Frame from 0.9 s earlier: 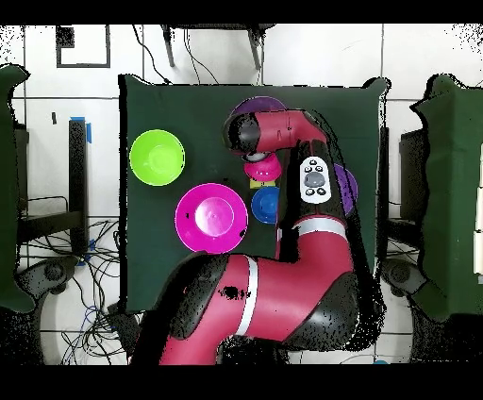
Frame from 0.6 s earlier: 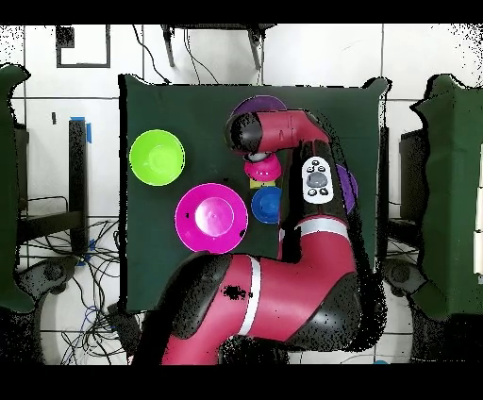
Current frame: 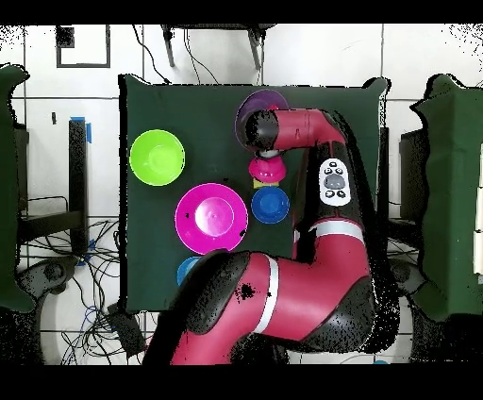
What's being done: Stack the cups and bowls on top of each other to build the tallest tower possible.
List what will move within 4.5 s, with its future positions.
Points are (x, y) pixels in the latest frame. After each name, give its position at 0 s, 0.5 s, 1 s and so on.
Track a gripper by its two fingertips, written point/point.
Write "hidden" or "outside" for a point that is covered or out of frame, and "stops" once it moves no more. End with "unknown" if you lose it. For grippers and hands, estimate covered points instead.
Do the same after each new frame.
dark purple bowl: (264, 121) (272, 103) (276, 89) (276, 87) (274, 99) (277, 123) (288, 148) (289, 152) (290, 151) (301, 158)
red block: (272, 116) (280, 98) (281, 89) (279, 90) (278, 101) (284, 130) (292, 159) (289, 162) (291, 161) (303, 159)
pink cup: (267, 167) (267, 166) (267, 165) (267, 165) (266, 167) (265, 173) (262, 187) (257, 191) stops
yellow block: (266, 178) (266, 178) (266, 178) (266, 178) (265, 179) (264, 183) hidden (260, 198) stops
dark blue cup: (269, 205) (269, 205) (269, 205) (269, 205) (269, 206) (269, 207) (269, 217) stops
light purple bowl: hidden hidden (328, 191) (328, 191) (328, 191) (327, 191) (328, 193) (330, 198) (331, 202) (339, 208)
gripper: (270, 139)/(270, 139) (278, 120)/(278, 120) (273, 105)/(273, 105) (266, 104)/(266, 104) (268, 115)/(268, 115) (276, 132)/(276, 132) (282, 181)/(282, 181) (290, 200)/(290, 200) (311, 157)/(311, 157) (330, 105)/(330, 105)

